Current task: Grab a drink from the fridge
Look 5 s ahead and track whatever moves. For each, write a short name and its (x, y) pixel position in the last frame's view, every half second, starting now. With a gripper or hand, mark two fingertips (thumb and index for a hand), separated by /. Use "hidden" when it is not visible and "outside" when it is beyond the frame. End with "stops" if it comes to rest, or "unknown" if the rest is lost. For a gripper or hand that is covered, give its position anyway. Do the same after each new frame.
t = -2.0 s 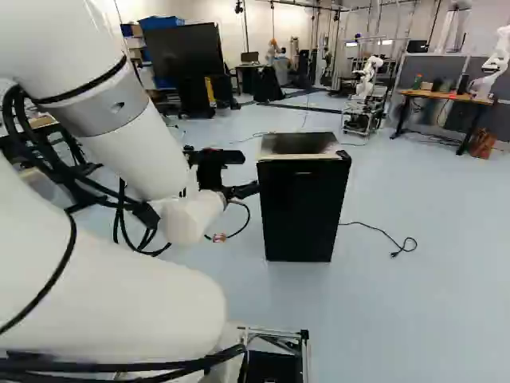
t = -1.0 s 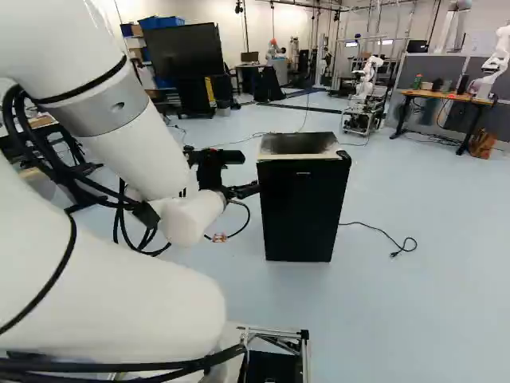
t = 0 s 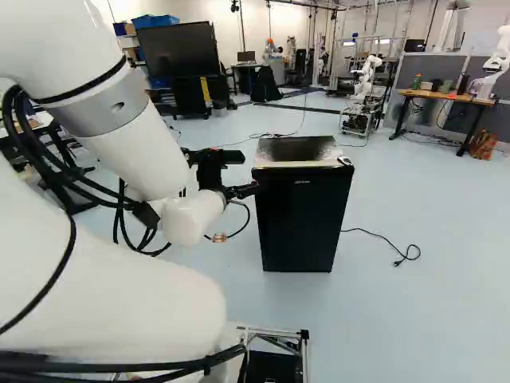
gripper: (261, 185)/(217, 173) (260, 183)/(216, 171) (258, 181)/(215, 169) (255, 184)/(216, 172) (254, 186)/(223, 174) (257, 187)/(231, 173) (260, 186)/(236, 173) (262, 185)/(238, 174) (263, 185)/(240, 174) (265, 185)/(242, 173) (265, 185)/(245, 172)

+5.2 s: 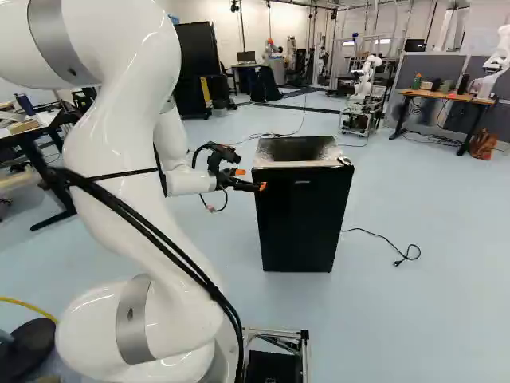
black mini fridge door: (300, 219) (300, 219) (300, 219) (300, 219) (301, 223) (303, 231) (307, 236) (310, 240) (311, 241) (313, 243) (320, 247)
gripper: (265, 184)/(245, 172) (267, 184)/(247, 171) (270, 183)/(251, 170) (273, 184)/(252, 170) (275, 189)/(255, 175) (279, 197)/(257, 183) (284, 206)/(261, 190) (290, 216)/(266, 197) (301, 226)/(276, 203) (314, 239)/(290, 210) (329, 255)/(308, 220)

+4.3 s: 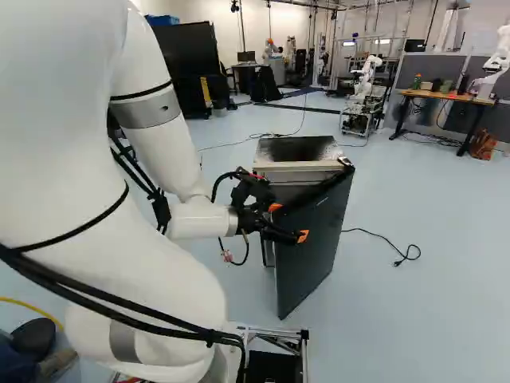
black mini fridge door: (311, 241) (317, 245) (324, 249) (334, 253) (347, 255) (360, 256) (372, 255) stops
gripper: (308, 232)/(283, 207) (323, 248)/(301, 216) (338, 264)/(319, 226) (359, 276)/(341, 234) (379, 280)/(362, 236) (399, 284)/(384, 238) (420, 288)/(407, 241) (420, 293)/(407, 245) (410, 282)/(386, 237) (382, 255)/(351, 221) (356, 234)/(322, 211)

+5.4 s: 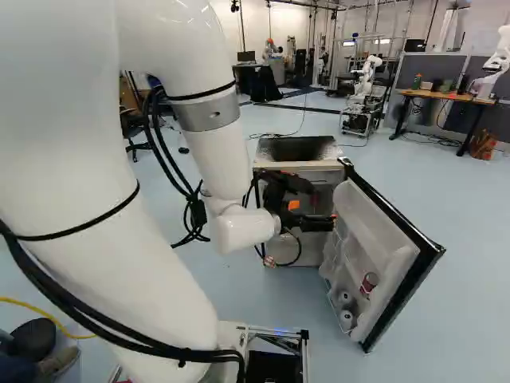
gripper: (335, 218)/(299, 203) (328, 220)/(290, 206) (320, 223)/(281, 209) (317, 226)/(278, 212) (316, 230)/(279, 215) (315, 233)/(279, 218) (315, 236)/(280, 220) (315, 239)/(282, 223) (317, 242)/(285, 225) (319, 242)/(288, 225) (318, 235)/(289, 225)

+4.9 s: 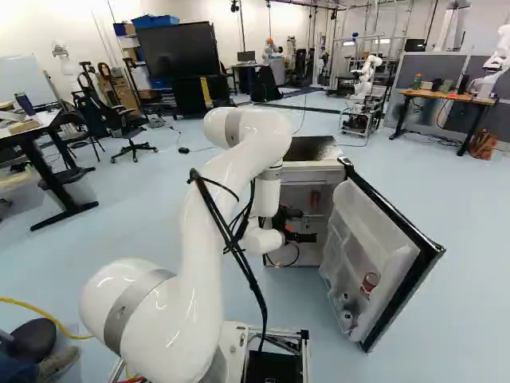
gripper: (318, 236)/(288, 225) (316, 231)/(289, 223) (313, 228)/(288, 220) (311, 227)/(287, 217) (310, 226)/(286, 214) (309, 225)/(286, 213) (309, 223)/(286, 212) (310, 221)/(287, 210) (312, 219)/(289, 208) (314, 217)/(291, 206) (316, 214)/(294, 204)
hand on the left: outside outside (465, 156)/(469, 167) (434, 120)/(438, 129) (403, 91)/(406, 97) (369, 86)/(370, 91) (344, 99)/(343, 103) outside outside outside outside

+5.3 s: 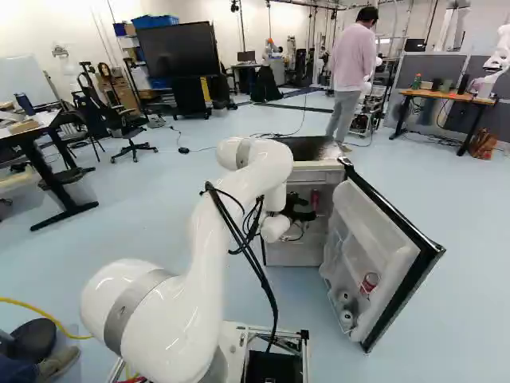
gripper: (317, 213)/(296, 203) (319, 210)/(299, 200) (321, 208)/(301, 199) (323, 208)/(302, 199) (322, 208)/(303, 199) (322, 207)/(304, 198) (323, 206)/(305, 197) (322, 205)/(305, 196) (322, 203)/(306, 196) stops
hand on the right: (367, 78)/(367, 81) outside (358, 78)/(359, 81) (356, 78)/(357, 81) (360, 73)/(363, 74) (356, 77)/(358, 79) (354, 80)/(356, 82) (354, 79)/(356, 81) (354, 78)/(357, 81) (355, 77)/(358, 79) (356, 75)/(359, 77)

